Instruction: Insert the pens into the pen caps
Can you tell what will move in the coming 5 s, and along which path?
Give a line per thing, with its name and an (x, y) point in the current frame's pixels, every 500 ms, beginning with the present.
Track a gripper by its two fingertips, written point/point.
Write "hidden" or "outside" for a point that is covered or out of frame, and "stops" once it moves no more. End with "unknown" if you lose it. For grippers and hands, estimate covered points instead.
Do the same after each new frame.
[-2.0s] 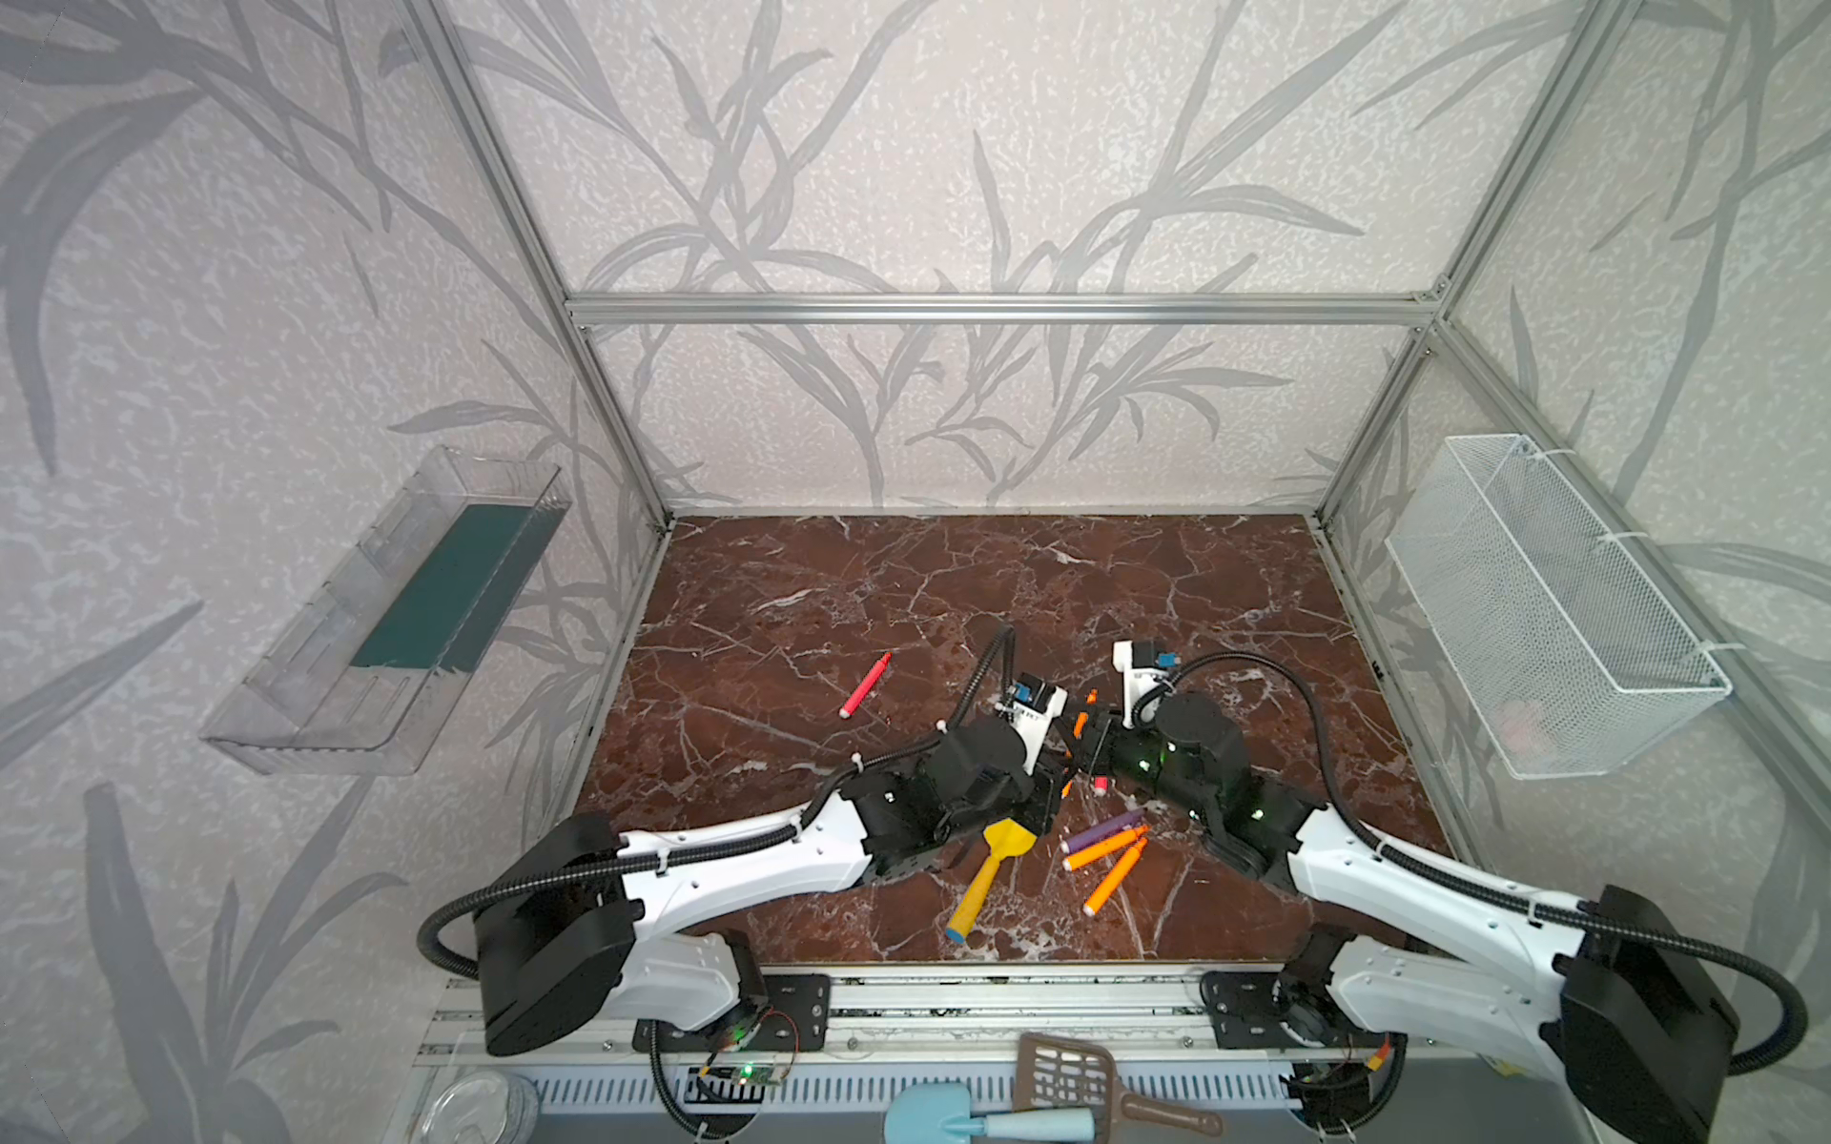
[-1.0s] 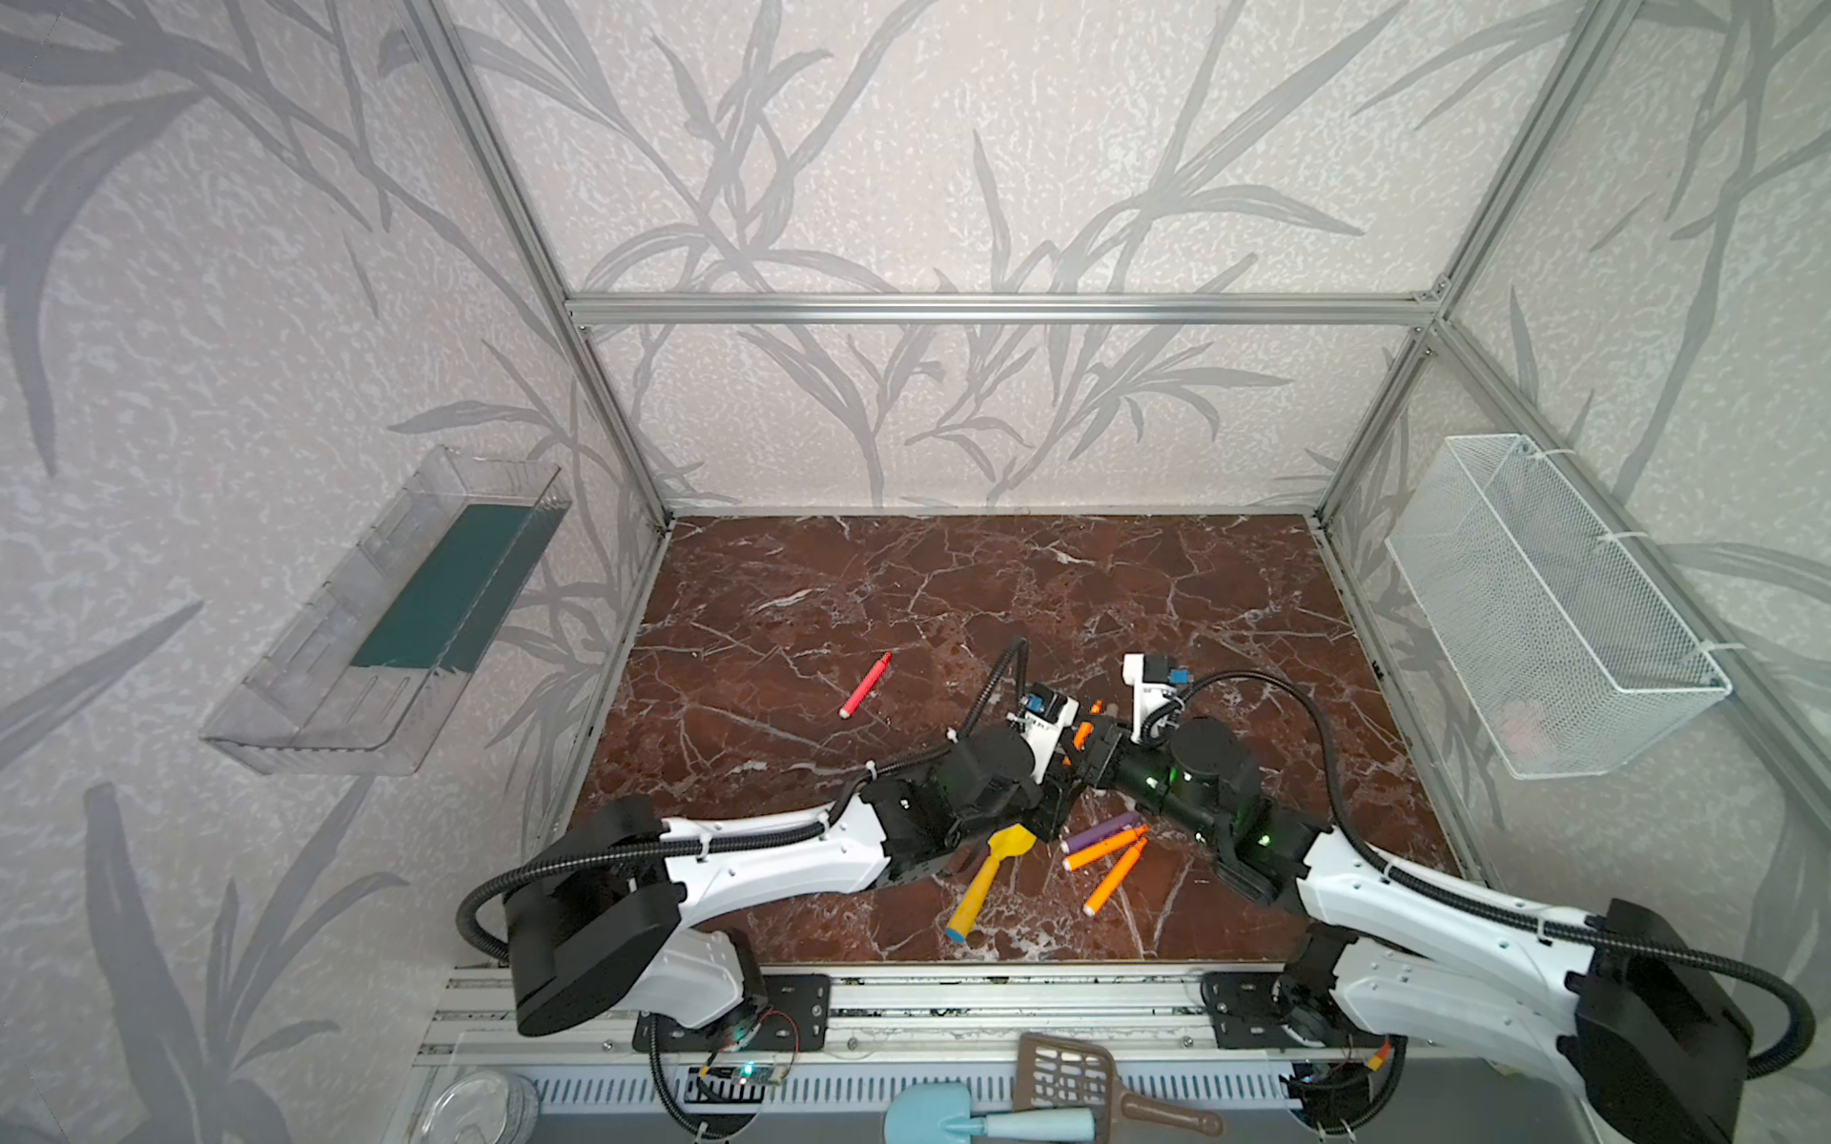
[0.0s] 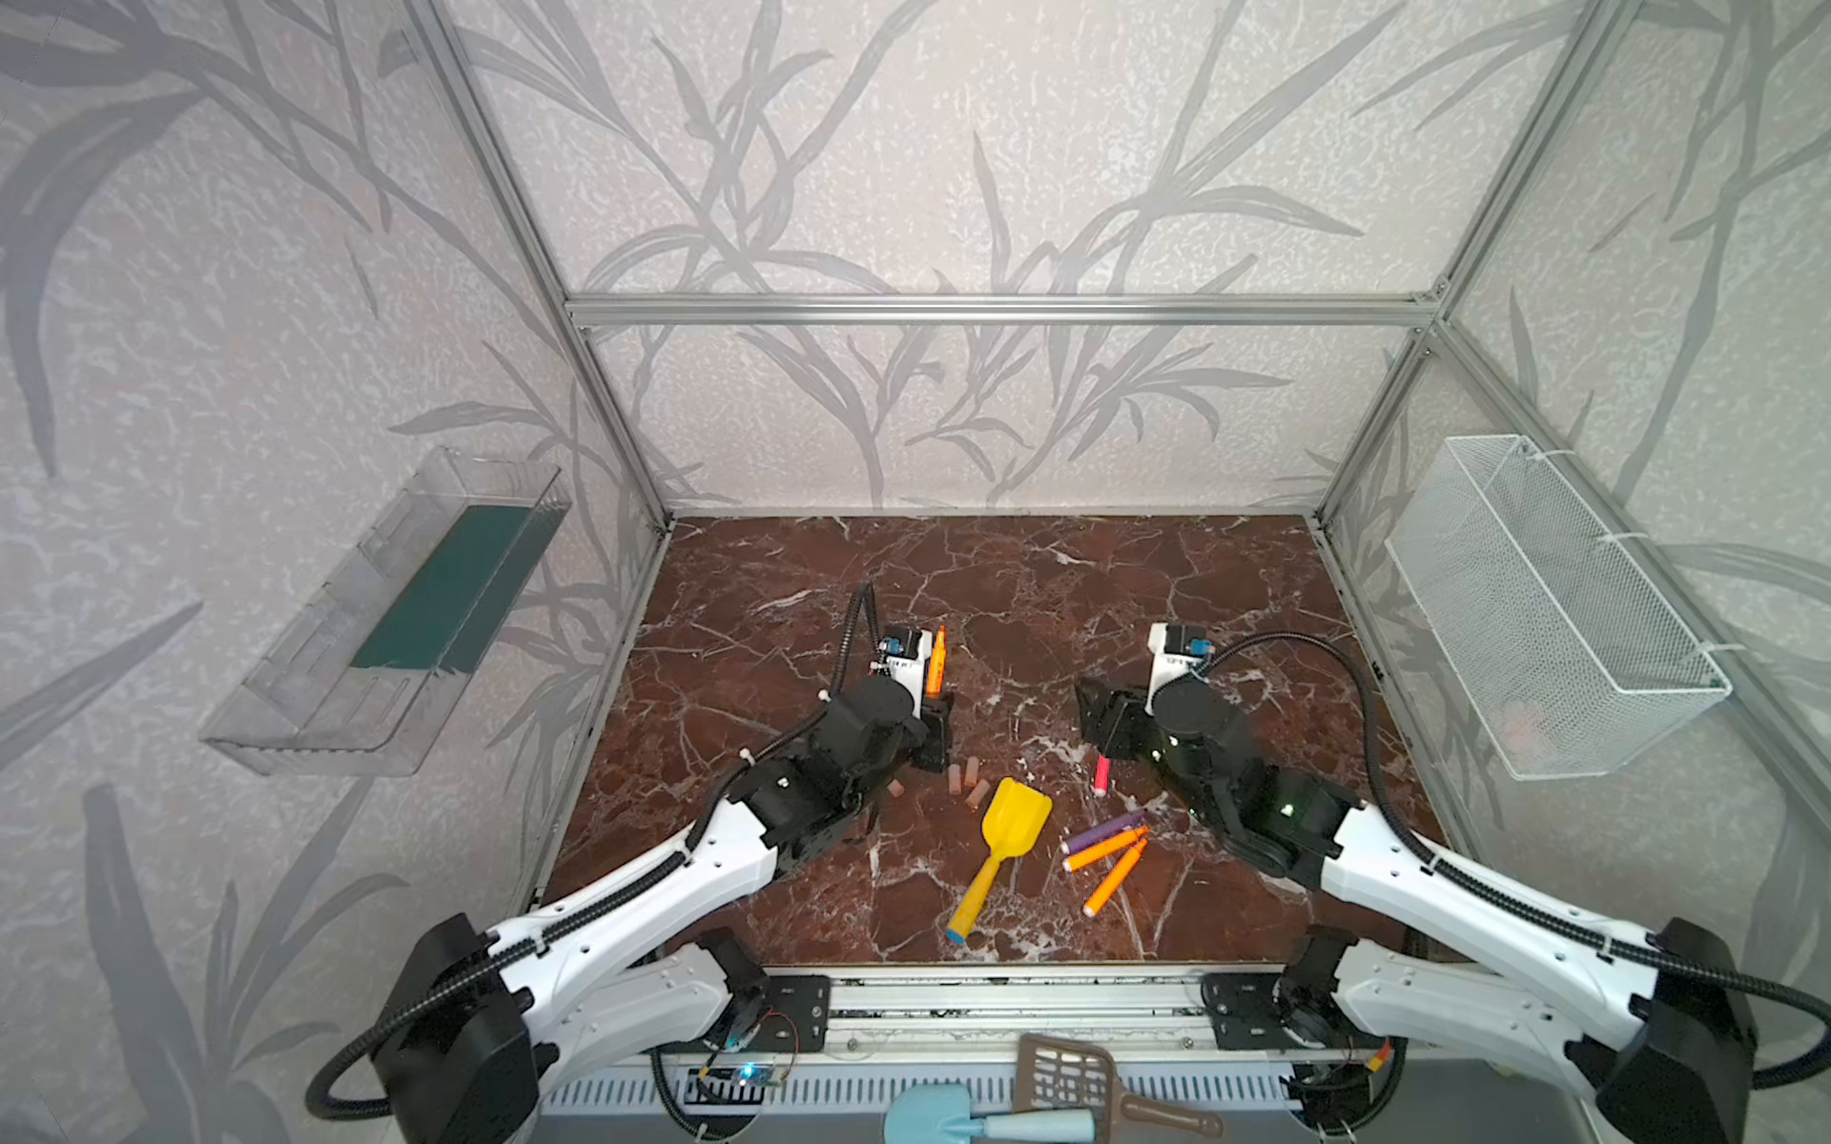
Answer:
orange pen: (935, 672) (900, 676) (879, 670) (852, 685) (807, 691) (783, 688) (785, 689) (781, 692) (808, 699) (875, 709) (949, 729)
robot's left gripper: (945, 693)/(954, 695) (913, 700)/(922, 701) (893, 684)/(902, 685) (876, 718)/(885, 718) (823, 717)/(831, 715) (803, 713)/(812, 710) (807, 714)/(815, 712) (801, 718)/(809, 715) (801, 716)/(809, 714) (846, 721)/(854, 720) (974, 764)/(982, 767)
robot's right gripper: (1079, 678)/(1122, 684) (1072, 693)/(1114, 692) (1045, 731)/(1083, 727) (977, 793)/(1004, 782) (885, 806)/(910, 790) (877, 785)/(898, 770) (888, 786)/(908, 771) (882, 773)/(901, 761) (882, 768)/(891, 763) (945, 751)/(952, 748) (1089, 699)/(1095, 700)

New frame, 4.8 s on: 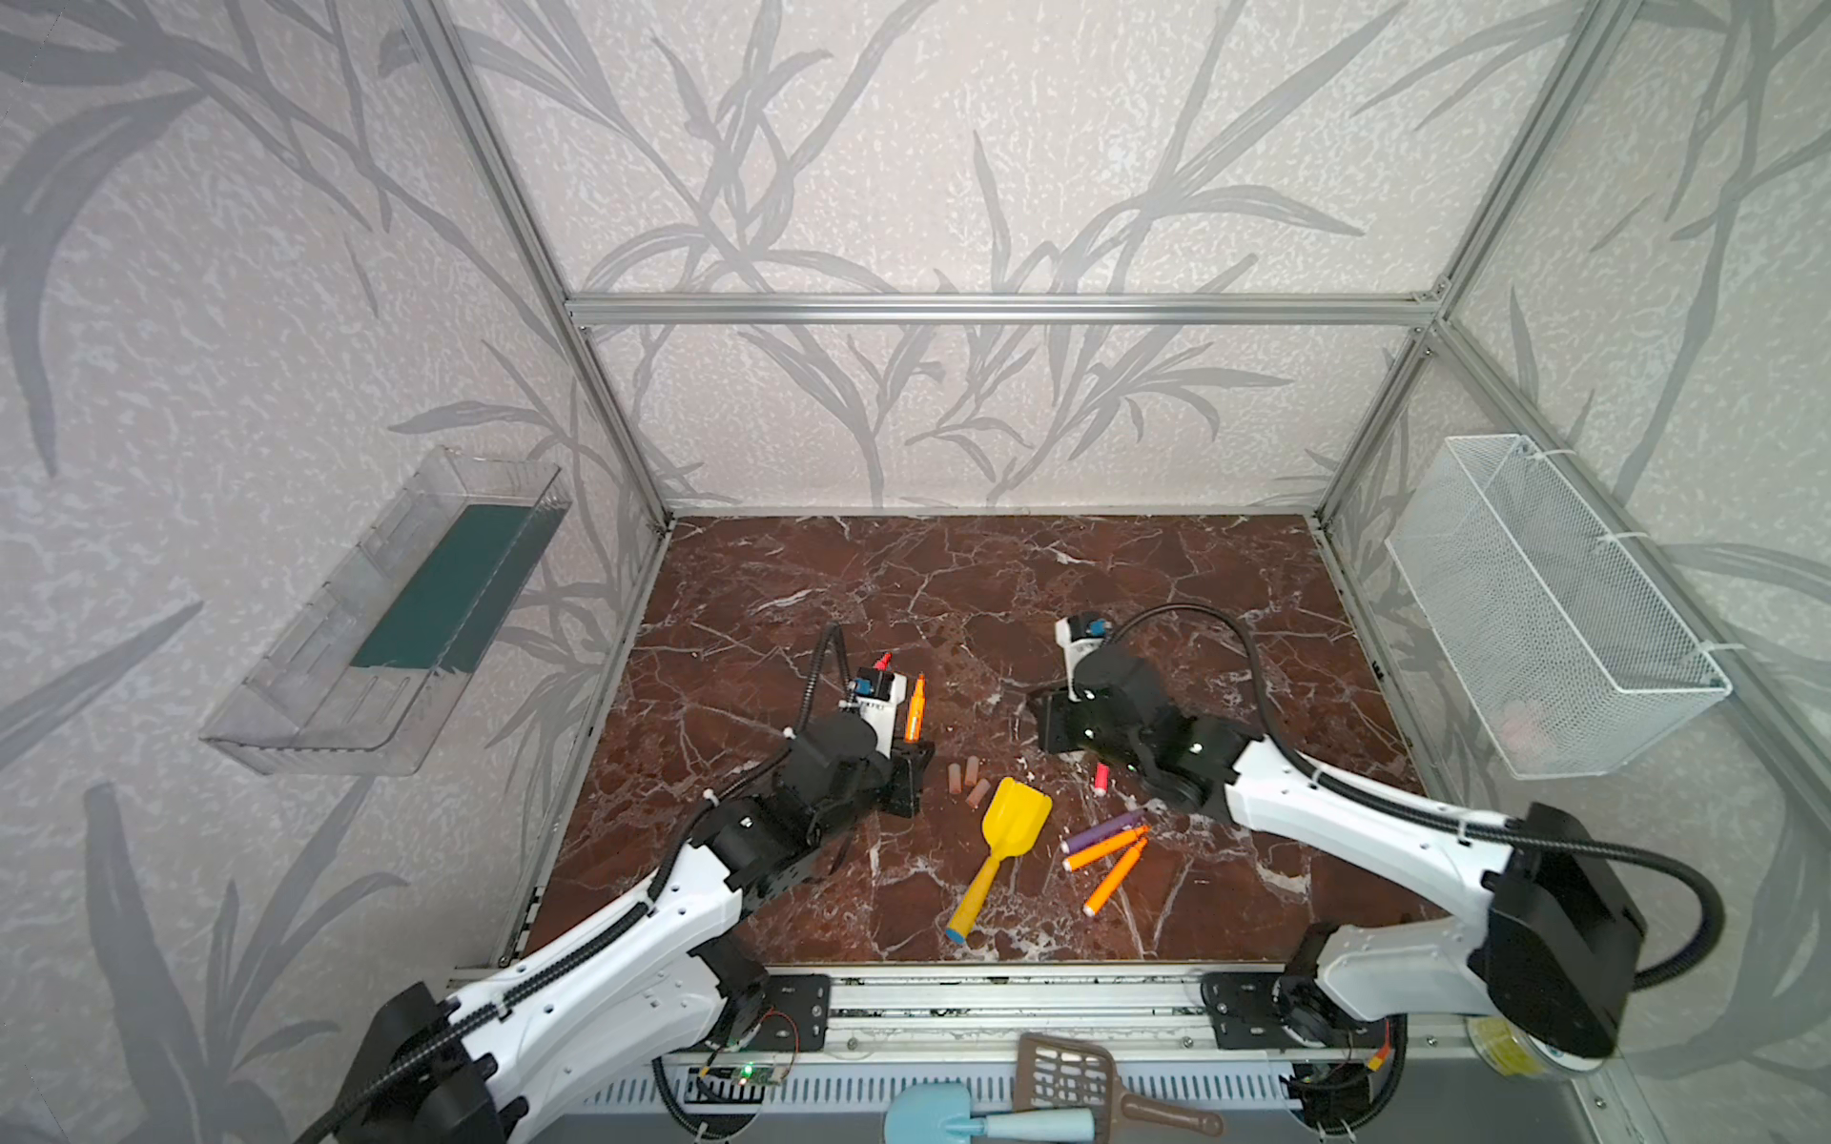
orange pen: (915, 715) (999, 750) (1040, 760) (1047, 752) (1050, 758) (1050, 755) (1050, 755) (1050, 758) (1047, 755) (1047, 741) (1060, 762)
robot's left gripper: (928, 745)/(935, 747) (1025, 782)/(1032, 787) (1054, 789)/(1061, 795) (1057, 782)/(1064, 787) (1060, 780)/(1067, 785) (1061, 782)/(1068, 787) (1061, 782)/(1068, 787) (1061, 781)/(1068, 786) (1062, 781)/(1068, 786) (1062, 768)/(1069, 773) (1073, 792)/(1079, 798)
robot's right gripper: (1031, 696)/(1038, 695) (1104, 698)/(1109, 700) (1100, 676)/(1103, 678) (1077, 685)/(1079, 685) (1068, 690)/(1071, 690) (1079, 683)/(1082, 683) (1072, 687)/(1075, 688) (1067, 704)/(1069, 704) (1067, 709)/(1069, 707) (1090, 709)/(1116, 701) (1077, 670)/(1104, 670)

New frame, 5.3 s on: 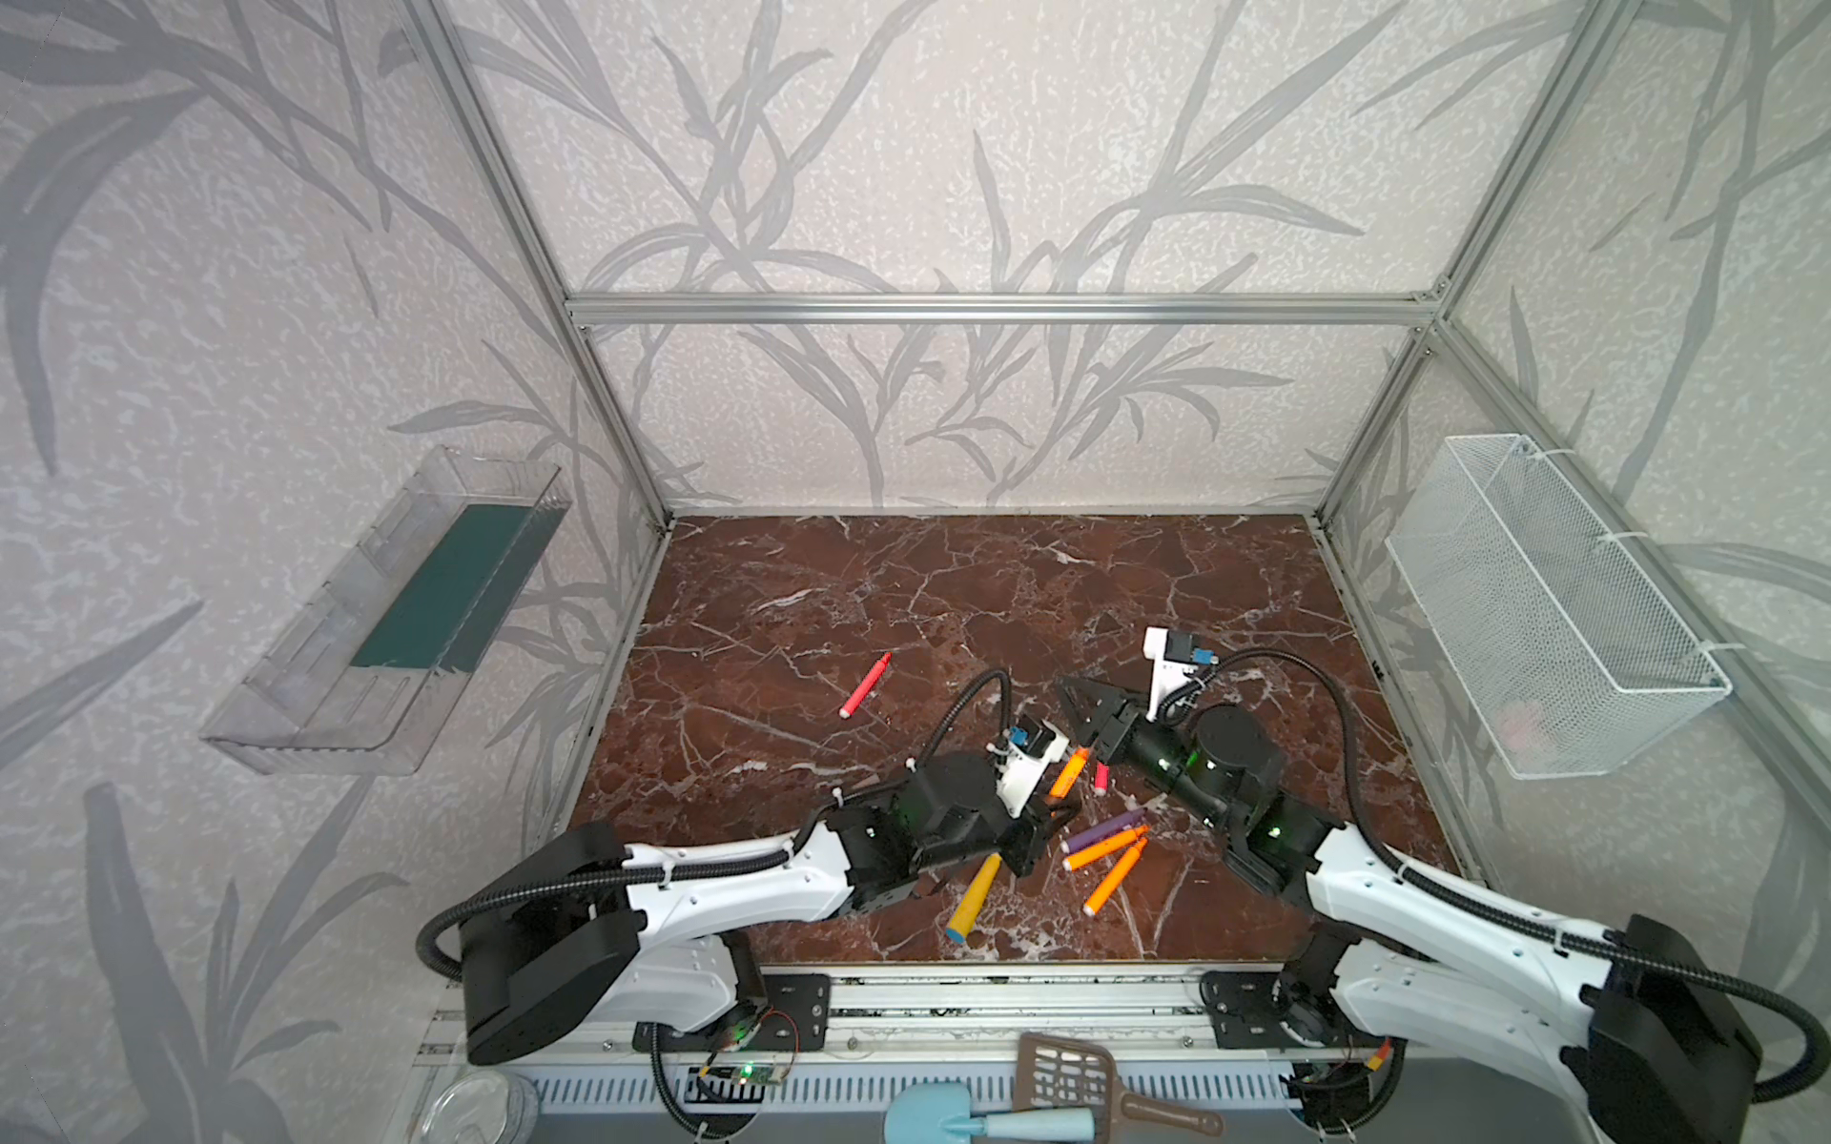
orange pen: (1067, 775) (1067, 775) (1064, 765) (1046, 756) (1036, 751) (1059, 753) (1064, 752) (1059, 748) (1076, 736) stops
translucent pink pen cap: (1087, 738) (1087, 738) (1085, 729) (1072, 724) (1061, 719) (1085, 717) (1090, 713) (1082, 706) (1103, 686) hidden hidden
robot's left gripper: (1076, 803)/(1083, 810) (1077, 800)/(1083, 806) (1068, 781)/(1074, 788) (1048, 773)/(1054, 779) (1036, 767)/(1042, 773) (1080, 780)/(1086, 788) (1082, 776)/(1088, 783) (1074, 764)/(1080, 771) (1032, 727)/(1073, 749) (996, 681)/(1067, 687) (959, 688)/(1026, 691)
robot's right gripper: (1059, 678)/(1075, 678) (1060, 678)/(1064, 678) (1059, 670)/(1063, 670) (1048, 661)/(1051, 661) (1039, 660)/(1042, 661) (1032, 708)/(1044, 707) (1036, 714)/(1047, 712) (1049, 721)/(1059, 719) (1067, 705)/(1074, 705) (1083, 707)/(1091, 709) (1075, 715)/(1082, 717)

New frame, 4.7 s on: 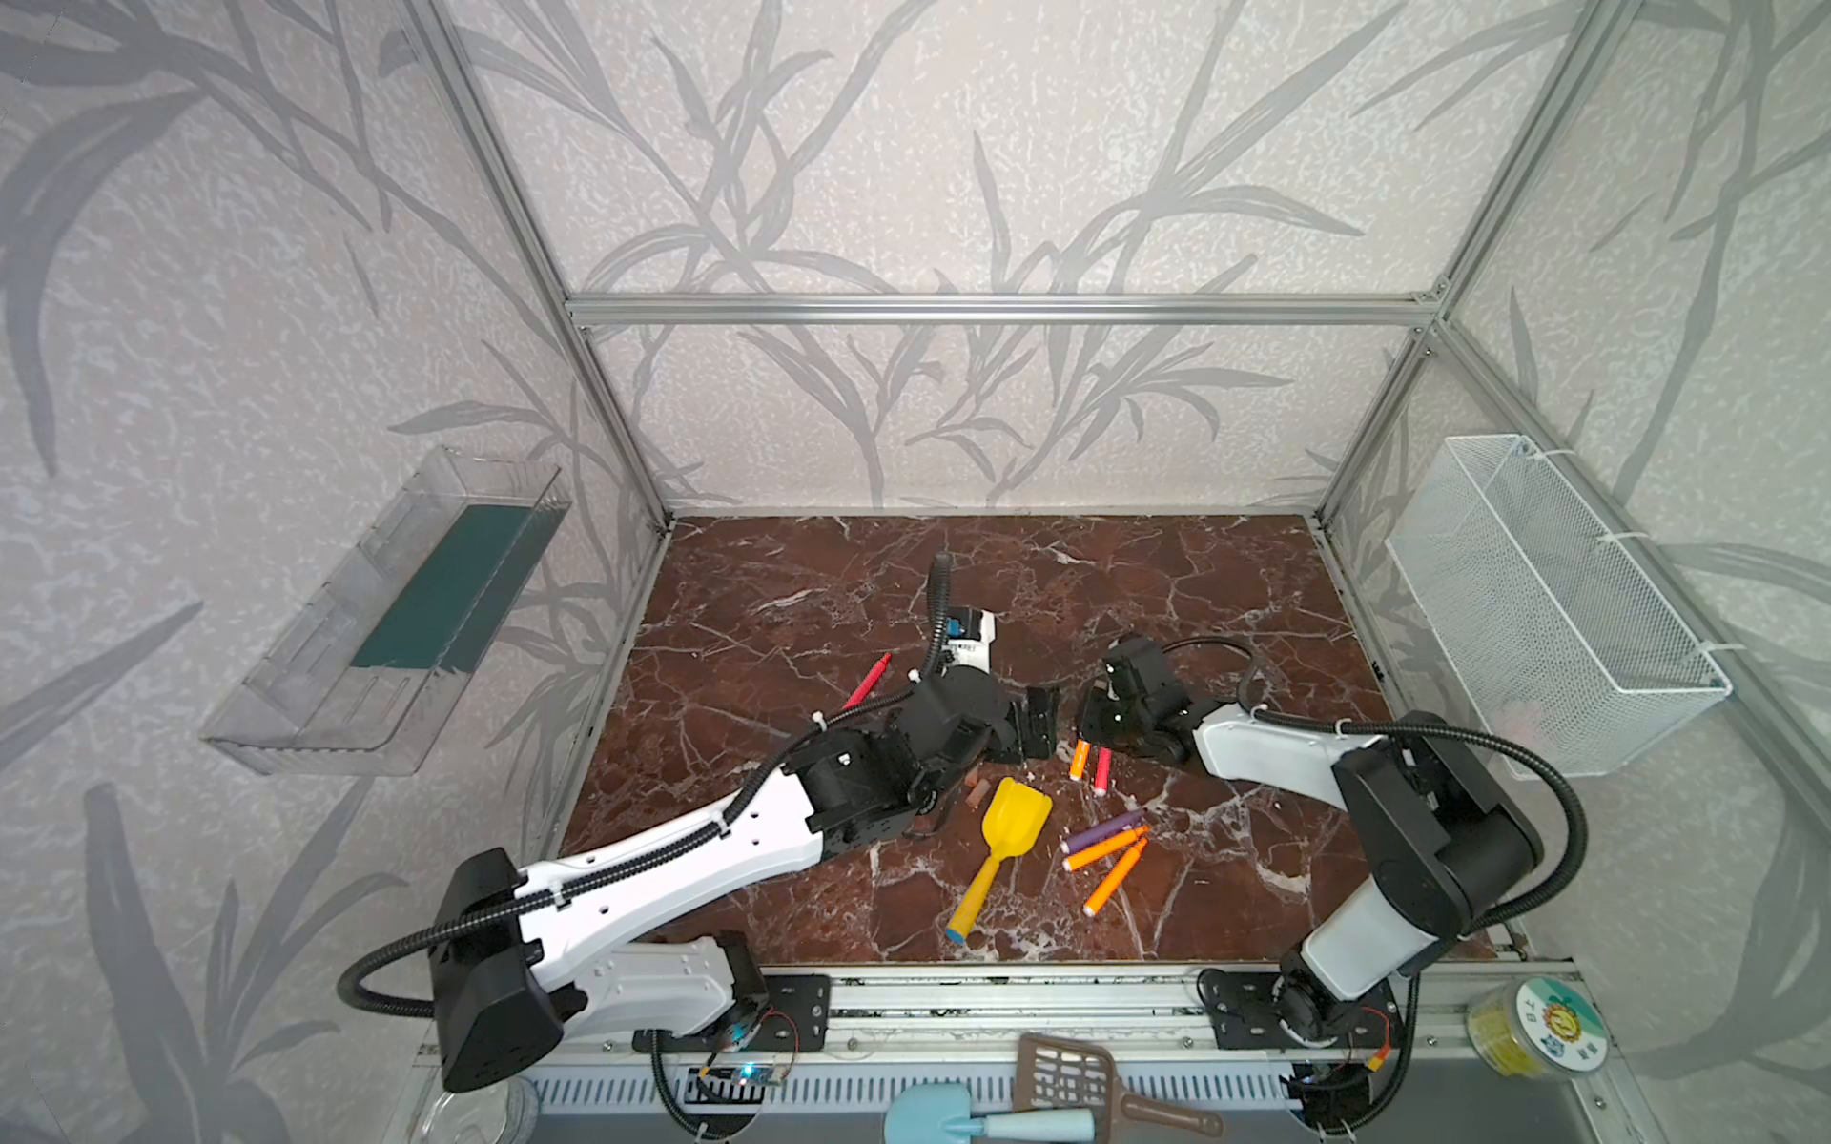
red pen: (864, 684) (864, 684) hidden (864, 684) hidden hidden hidden hidden hidden (1030, 718) (1084, 761)
robot's left gripper: (982, 686)/(1057, 690) (912, 697)/(980, 697) (873, 688)/(947, 691) (800, 697)/(868, 686) (819, 719)/(875, 707) (837, 693)/(885, 684) (854, 697)/(873, 693) (865, 698)/(873, 697) (901, 692)/(909, 692) (1016, 754)/(1023, 757) (1071, 787)/(1077, 792)
robot's right gripper: (1077, 715)/(1084, 718) (1073, 718)/(1082, 721) (1073, 714)/(1094, 721) (1092, 686)/(1124, 695) (1155, 674)/(1198, 689) (1185, 681)/(1231, 699) (1203, 692)/(1254, 712) (1203, 691)/(1253, 712) (1178, 690)/(1221, 709) (1121, 721)/(1147, 734) (1107, 728)/(1128, 739)

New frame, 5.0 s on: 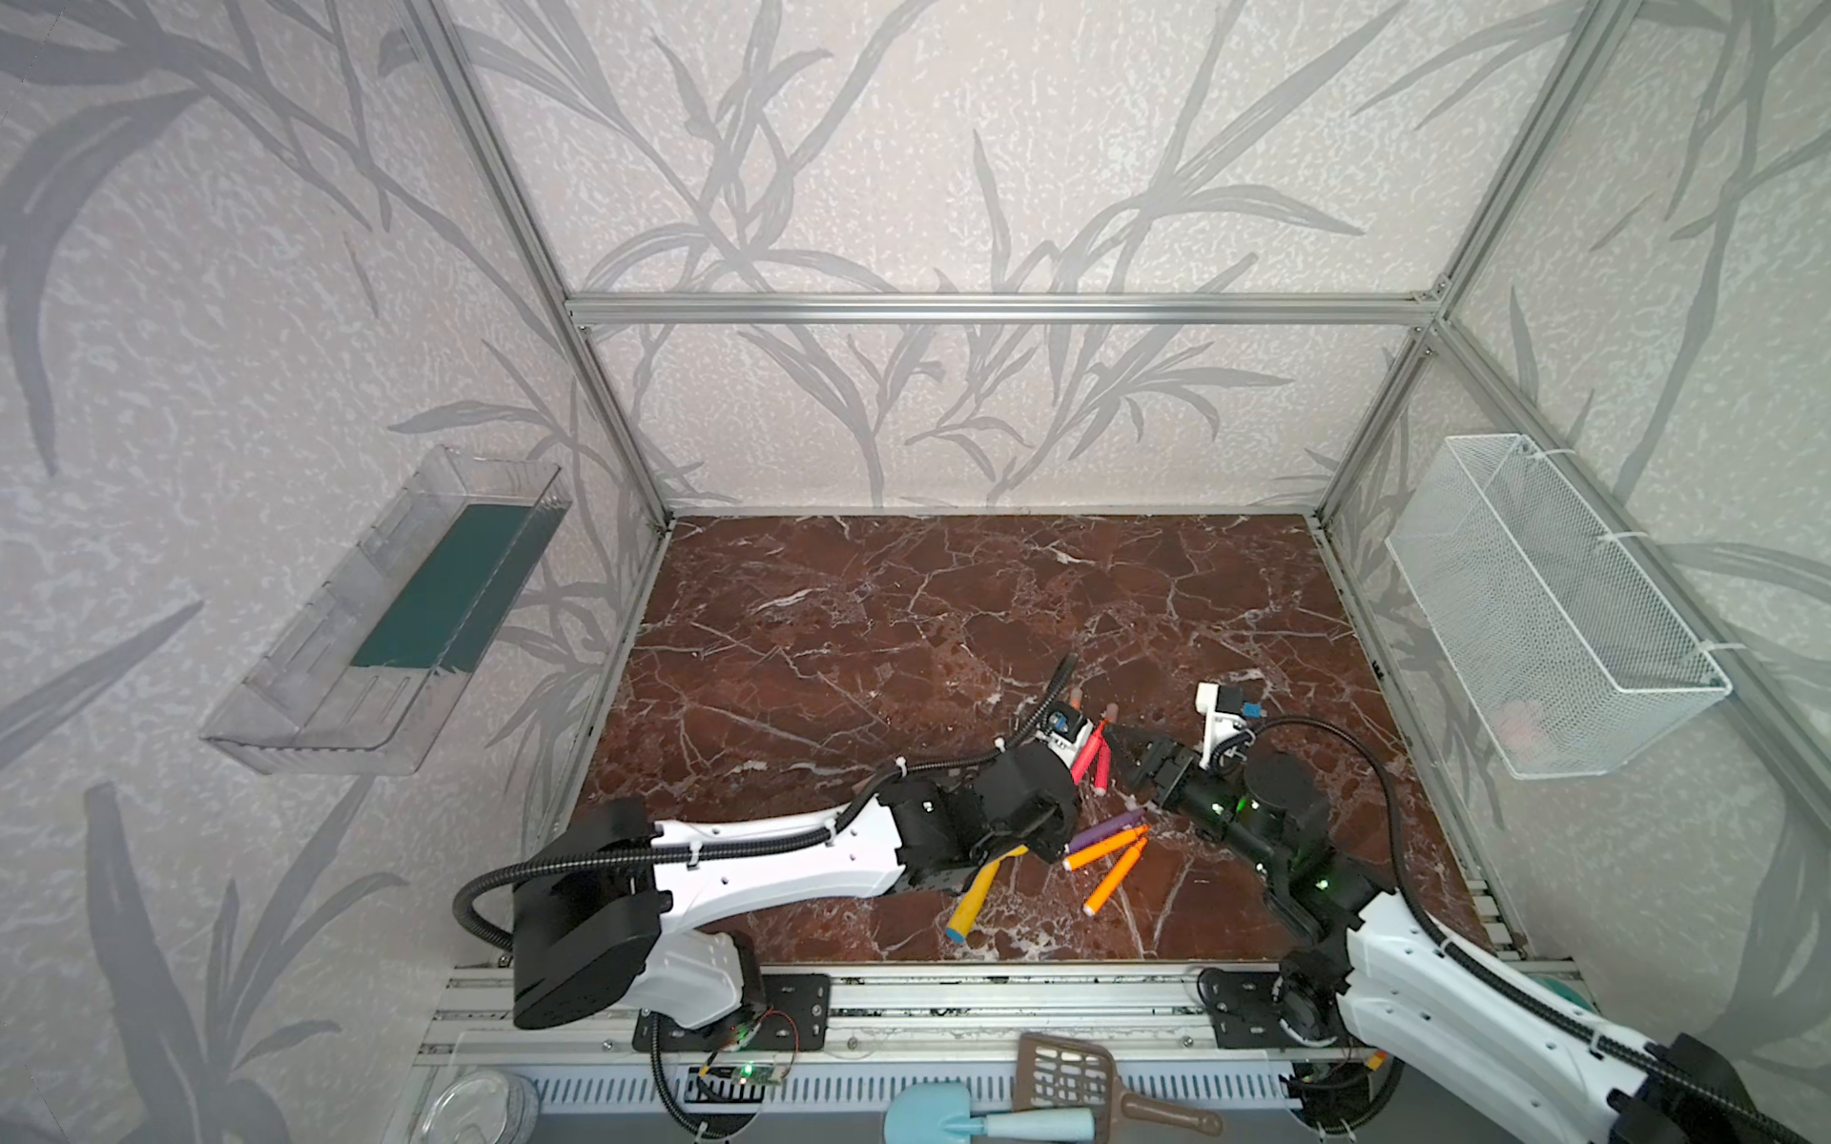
red pen: (1084, 761) (1091, 770) (1097, 776) (1099, 778) (1100, 779) (1070, 763) (941, 740) (812, 716) (759, 707) stops
robot's left gripper: (1071, 787)/(1077, 792) (1086, 788)/(1092, 793) (1086, 796)/(1092, 801) (1086, 779)/(1110, 800) (1098, 782)/(1112, 794) (1056, 756)/(1064, 761) (822, 700)/(831, 699) (776, 728)/(786, 725) stops
robot's right gripper: (1107, 728)/(1128, 739) (1106, 728)/(1122, 737) (1096, 744)/(1099, 745) (1085, 745)/(1088, 747) (1094, 751)/(1096, 752) (1081, 748)/(1095, 755) (948, 766)/(979, 761) (861, 804)/(900, 791) (846, 776)/(892, 759) (875, 781)/(913, 767) (902, 783)/(927, 774)

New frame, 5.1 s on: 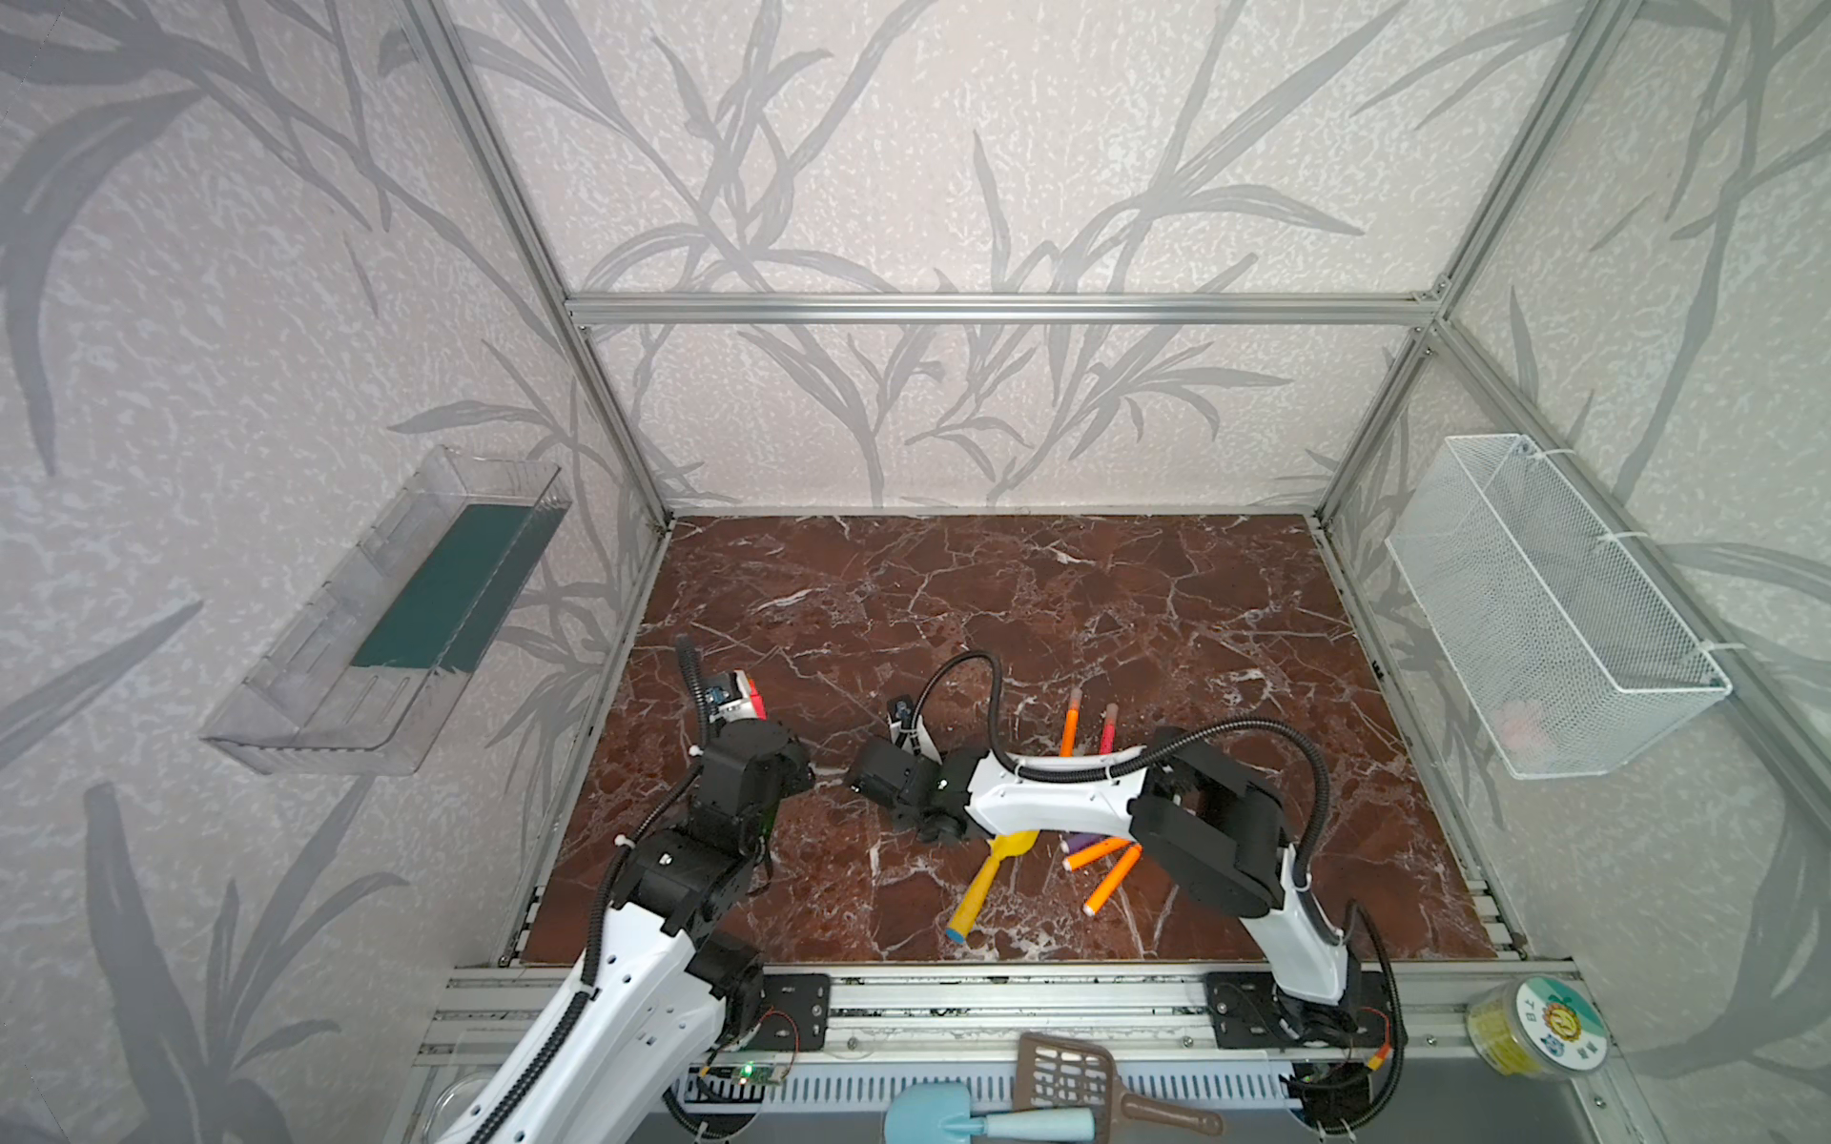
red pen: (755, 709) (758, 709) (761, 712) (801, 708) (897, 729) (1018, 766) (1076, 783) (1090, 787) (1099, 789) stops
robot's left gripper: (773, 729)/(783, 726) (774, 731)/(783, 728) (777, 731)/(786, 728) (814, 730)/(823, 728) (932, 765)/(940, 767) (1058, 810)/(1066, 816) (1094, 809)/(1101, 815) (1104, 814)/(1111, 820) (1109, 815)/(1116, 821) (1111, 799)/(1118, 805) (1118, 800)/(1125, 806)
robot's right gripper: (900, 781)/(928, 772) (896, 772)/(918, 765) (902, 766)/(911, 763) (931, 766)/(939, 764) (1085, 710)/(1093, 711) (1155, 729)/(1160, 731) (1146, 723)/(1149, 724) (1136, 717)/(1139, 718) (1127, 719)/(1130, 720) (1123, 734)/(1125, 734) (1136, 722)/(1138, 723)

